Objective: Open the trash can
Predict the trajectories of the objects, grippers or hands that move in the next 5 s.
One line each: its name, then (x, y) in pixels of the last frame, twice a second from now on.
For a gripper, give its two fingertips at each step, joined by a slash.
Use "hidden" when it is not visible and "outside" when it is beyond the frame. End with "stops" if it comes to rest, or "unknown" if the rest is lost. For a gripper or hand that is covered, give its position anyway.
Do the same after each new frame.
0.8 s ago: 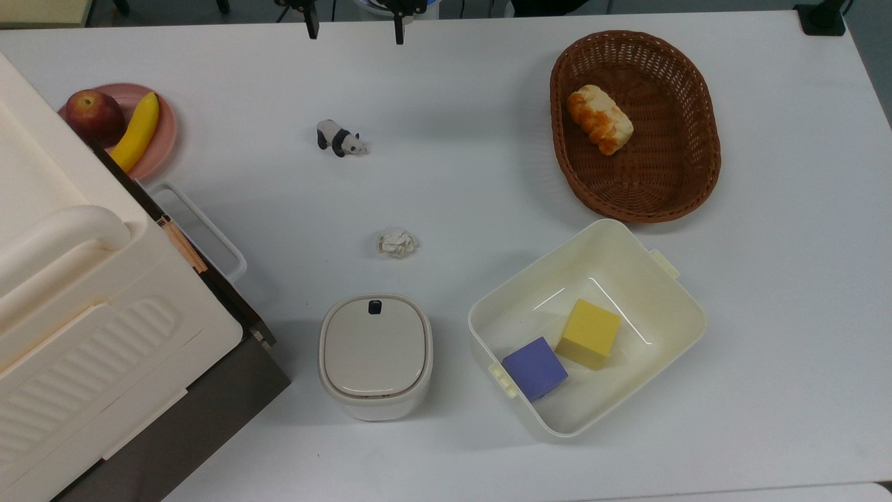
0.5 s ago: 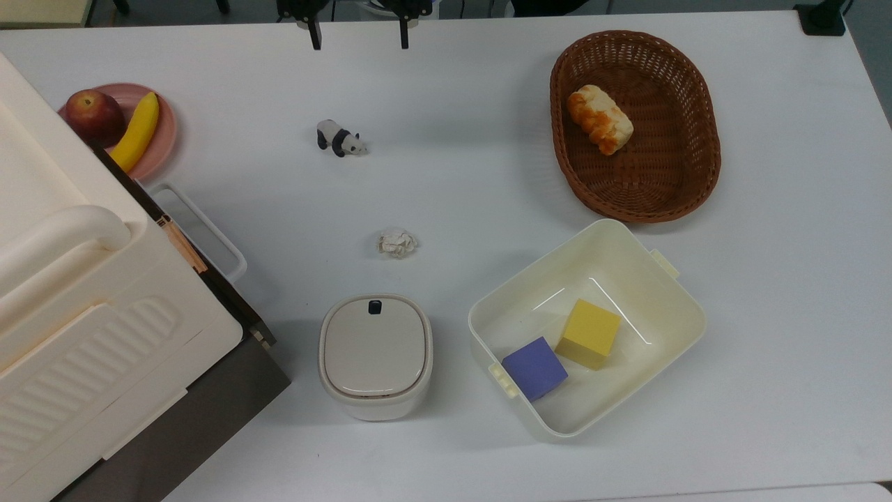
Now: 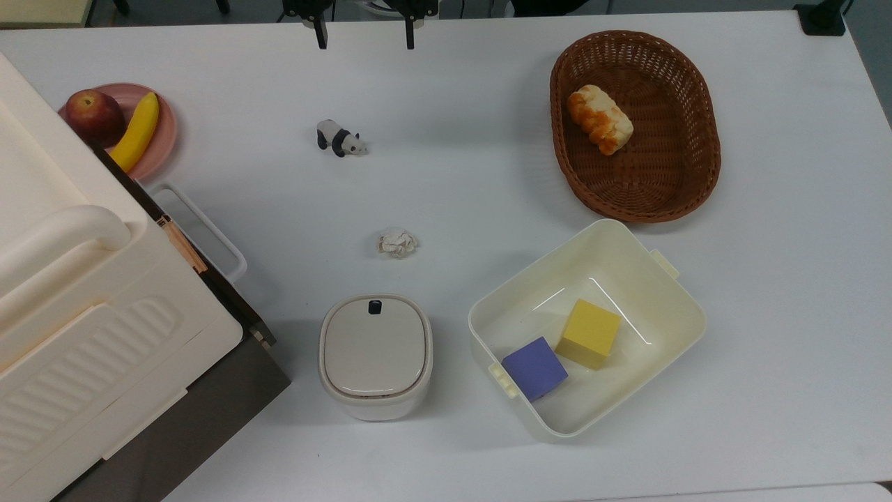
gripper: (328, 48)/(406, 47) (335, 34)/(413, 38) (329, 28)/(406, 34) (342, 44)/(418, 49) (368, 81)/(390, 82) (377, 148)/(378, 148) (365, 211)/(366, 211) (361, 243)/(361, 243) (359, 279)/(359, 279) (382, 291)/(382, 291) (373, 295)/(373, 295)

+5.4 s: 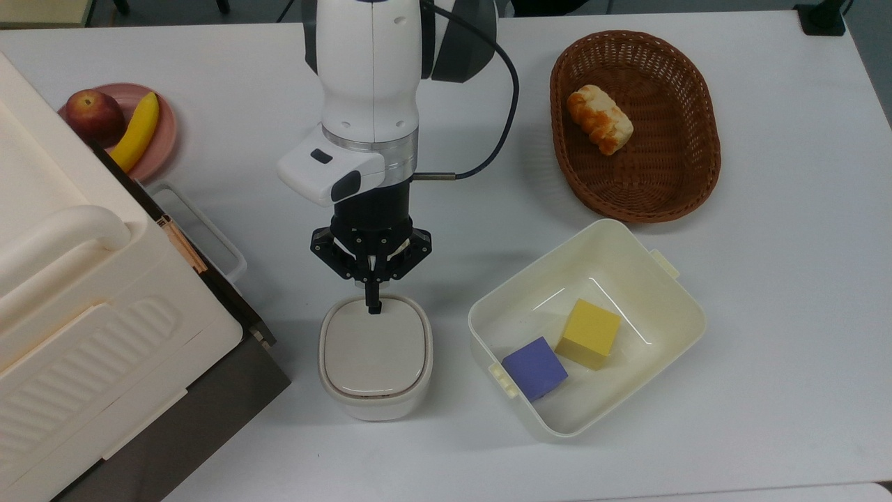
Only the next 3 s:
gripper: (373, 303)/(373, 303) (372, 306)/(373, 306) (369, 311)/(369, 311) (367, 313)/(368, 313) (367, 291)/(370, 292) (349, 150)/(410, 153) (335, 40)/(413, 46)

